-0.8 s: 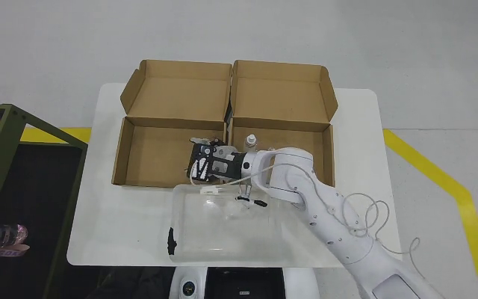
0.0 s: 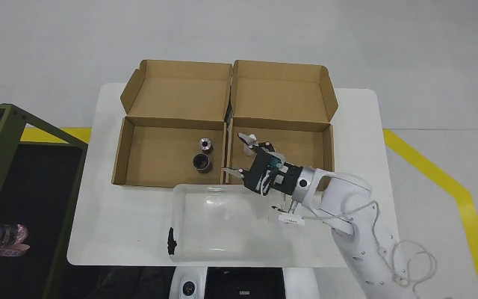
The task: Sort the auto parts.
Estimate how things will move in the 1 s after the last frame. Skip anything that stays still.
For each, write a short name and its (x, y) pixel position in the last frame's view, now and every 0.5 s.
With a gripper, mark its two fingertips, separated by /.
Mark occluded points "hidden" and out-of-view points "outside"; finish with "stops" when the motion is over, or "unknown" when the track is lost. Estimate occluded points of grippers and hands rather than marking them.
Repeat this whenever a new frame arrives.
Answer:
robot's right gripper: (223, 171)/(239, 134) (267, 172)/(295, 137) (301, 186)/(342, 152)

